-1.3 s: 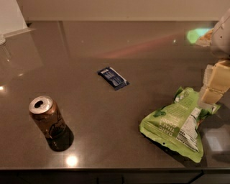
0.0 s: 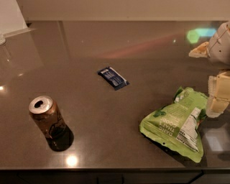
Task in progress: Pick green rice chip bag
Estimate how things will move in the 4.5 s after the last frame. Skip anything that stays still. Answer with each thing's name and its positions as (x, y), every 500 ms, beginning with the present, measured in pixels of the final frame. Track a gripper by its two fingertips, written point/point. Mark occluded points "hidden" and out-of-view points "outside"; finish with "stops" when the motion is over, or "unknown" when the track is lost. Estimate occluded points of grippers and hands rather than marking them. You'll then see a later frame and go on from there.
green rice chip bag: (178, 122) (178, 122) (178, 122) (178, 122) (178, 123) (177, 123) (174, 119) (171, 115) (170, 102) (170, 90)
robot gripper: (189, 55)/(212, 115) (192, 62)/(211, 121) (195, 70)/(210, 126) (197, 77)/(207, 131) (192, 86)/(199, 132) (187, 93)/(192, 130) (184, 96)/(188, 123) (181, 100)/(184, 116) (180, 90)/(183, 101) (180, 79)/(183, 89)

